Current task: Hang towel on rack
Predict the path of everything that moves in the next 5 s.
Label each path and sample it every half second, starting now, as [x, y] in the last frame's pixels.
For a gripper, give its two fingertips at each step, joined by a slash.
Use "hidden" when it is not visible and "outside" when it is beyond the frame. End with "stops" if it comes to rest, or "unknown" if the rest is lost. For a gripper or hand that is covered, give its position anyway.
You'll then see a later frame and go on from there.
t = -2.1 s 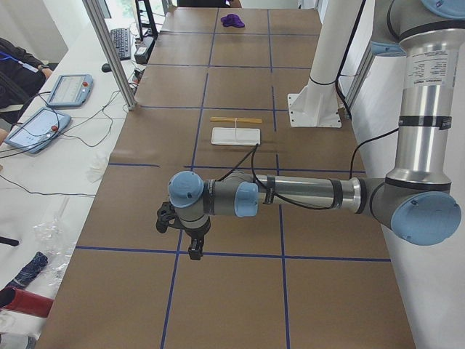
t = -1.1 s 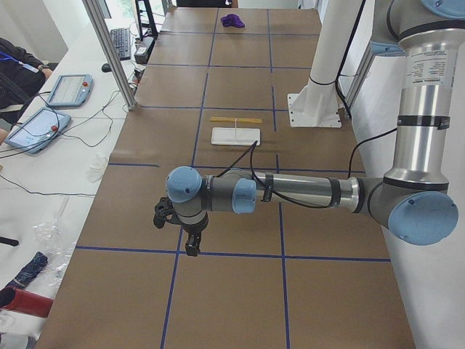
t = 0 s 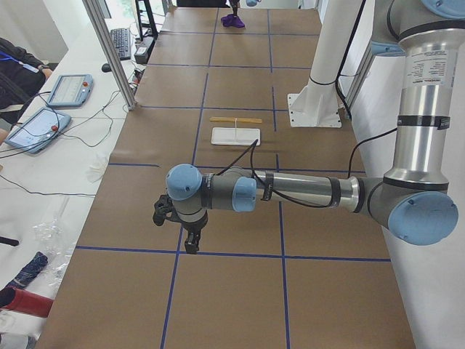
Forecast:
purple towel: [232, 21] [232, 21] [232, 21] [227, 16] [217, 7] [205, 9] [191, 18] [183, 28] [198, 45] [212, 58] [220, 59]
robot's left gripper: [196, 248]/[202, 223] [196, 248]/[202, 222] [195, 247]/[202, 222] [194, 244]/[201, 218] [193, 240]/[200, 215] [180, 222]/[191, 199] [166, 206]/[179, 184] [167, 181]/[175, 158] [175, 143]/[175, 121] [187, 111]/[183, 90] [208, 93]/[204, 74]
robot's right gripper: [235, 22]/[234, 16] [233, 24]/[233, 18] [233, 26]/[233, 20] [231, 24]/[231, 24] [220, 11]/[219, 10] [203, 5]/[202, 4] [185, 24]/[185, 23] [182, 27]/[182, 27] [196, 43]/[196, 43] [214, 61]/[214, 61] [220, 60]/[220, 60]

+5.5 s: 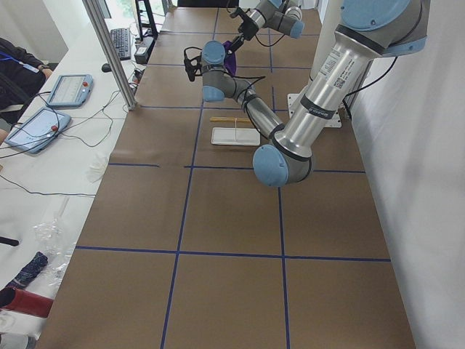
purple towel: [227, 59] [228, 59] [229, 58] [229, 62] [228, 69] [227, 76] [215, 91] [218, 84] [223, 78] [229, 91] [232, 104]
robot's left gripper: [211, 83]/[205, 65] [211, 80]/[206, 61] [214, 80]/[209, 63] [215, 73]/[214, 71] [216, 71]/[216, 71] [214, 69]/[214, 69] [214, 65]/[214, 65] [211, 52]/[211, 52] [218, 53]/[218, 53] [225, 64]/[225, 63] [225, 87]/[224, 86]
robot's right gripper: [224, 59]/[224, 59] [226, 59]/[225, 59] [226, 58]/[226, 58] [226, 58]/[226, 58] [227, 57]/[227, 57] [233, 55]/[228, 55] [229, 47]/[224, 44] [216, 31]/[212, 26] [211, 21]/[208, 12] [215, 5]/outside outside

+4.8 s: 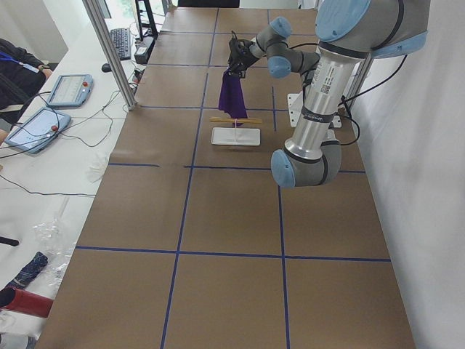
purple towel: [232, 98] [230, 109] [227, 118] [225, 124] [225, 126] [225, 127] [227, 131] stops
robot's left gripper: [225, 76]/[225, 75] [222, 103]/[222, 103] [219, 125]/[219, 125] [220, 136]/[217, 127] [222, 131]/[219, 118] [224, 131]/[222, 118] [236, 131]/[234, 118] [234, 130]/[234, 117] [211, 134]/[216, 122] [185, 161]/[196, 147] [171, 227]/[184, 205]
robot's right gripper: outside outside outside [227, 1]/outside [228, 1]/outside [229, 1]/outside stops

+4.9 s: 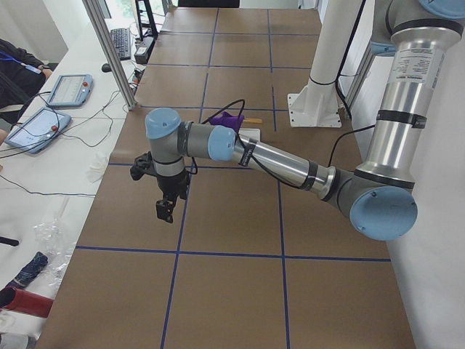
robot's left gripper: [170, 220]/[184, 199] [184, 249]/[194, 225] [186, 251]/[196, 226] [185, 250]/[195, 225] [186, 251]/[196, 226] [191, 255]/[198, 229] [196, 256]/[200, 229] [196, 255]/[197, 228] stops
robot's right gripper: outside [232, 3]/outside [225, 3]/outside [223, 10]/[224, 5] [225, 12]/[225, 7] stops

